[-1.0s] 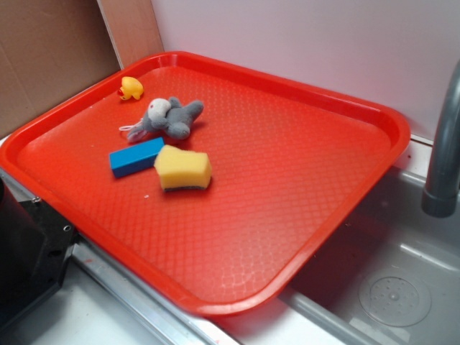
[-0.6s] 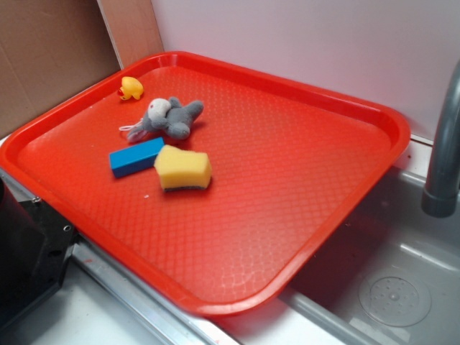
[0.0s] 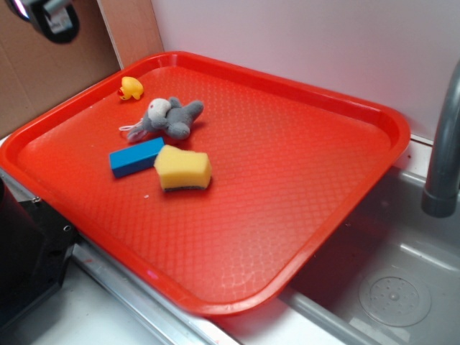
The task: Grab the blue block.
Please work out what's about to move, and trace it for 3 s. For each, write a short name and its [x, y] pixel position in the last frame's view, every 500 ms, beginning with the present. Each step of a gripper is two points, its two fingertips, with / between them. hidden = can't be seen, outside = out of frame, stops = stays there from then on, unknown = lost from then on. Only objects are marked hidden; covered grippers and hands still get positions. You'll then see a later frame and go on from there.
blue block: [138, 157] [138, 157] [138, 157] [138, 157] [137, 156] [127, 140] [105, 80]
robot's right gripper: [40, 14]/[66, 27] [78, 61]/[100, 80] [106, 99]/[122, 122] [132, 135]/[148, 163] [133, 148]/[144, 174] [125, 142]/[136, 163] [96, 79]/[121, 93]

